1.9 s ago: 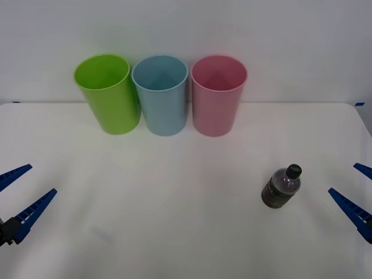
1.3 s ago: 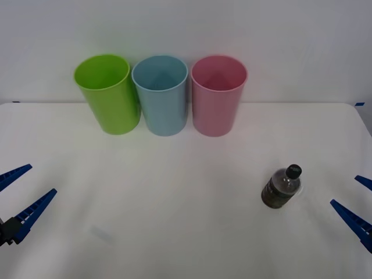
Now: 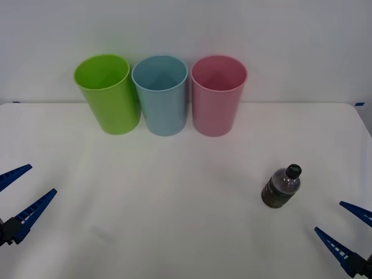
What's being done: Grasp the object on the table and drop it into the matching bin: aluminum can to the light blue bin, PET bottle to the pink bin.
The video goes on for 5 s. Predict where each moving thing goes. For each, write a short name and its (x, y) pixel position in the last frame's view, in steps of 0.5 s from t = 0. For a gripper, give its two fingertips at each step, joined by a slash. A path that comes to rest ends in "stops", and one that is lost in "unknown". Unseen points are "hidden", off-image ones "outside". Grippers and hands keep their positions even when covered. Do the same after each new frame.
PET bottle with black cap: (281, 187) (281, 187) (281, 187) (281, 187) (281, 187) (281, 188) (280, 187) (281, 181) (284, 164) (291, 138) (291, 93)
robot's right gripper: (318, 228)/(341, 204) (300, 220)/(322, 198) (286, 211)/(309, 191) (269, 200)/(293, 181) (257, 190)/(281, 173) (256, 189)/(280, 172) (265, 183)/(272, 177) (266, 177)/(273, 172) (268, 160)/(275, 155) (269, 135)/(276, 130) (269, 90)/(276, 87)

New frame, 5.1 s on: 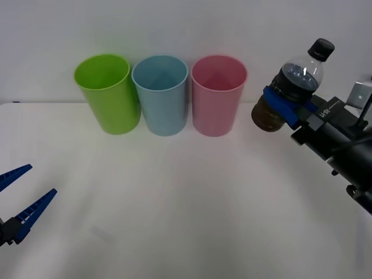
PET bottle with black cap: (291, 87) (274, 49) (249, 34) (228, 28) (224, 27) (223, 39) (218, 99) (219, 103) stops
robot's right gripper: (268, 84)/(275, 81) (254, 45)/(262, 43) (231, 30)/(240, 28) (213, 23)/(222, 23) (212, 24)/(220, 24) (207, 26)/(229, 24) (207, 28)/(238, 25) (220, 43)/(251, 37) (238, 77)/(267, 65) (265, 120)/(292, 101) (285, 157)/(311, 136)

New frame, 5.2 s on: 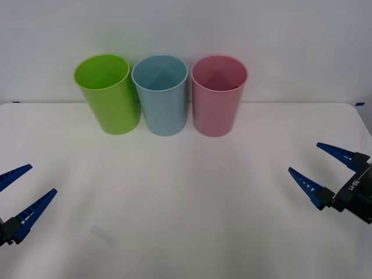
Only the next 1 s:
robot's right gripper: (292, 168)/(317, 146) (310, 196)/(335, 171) (325, 218)/(349, 191)

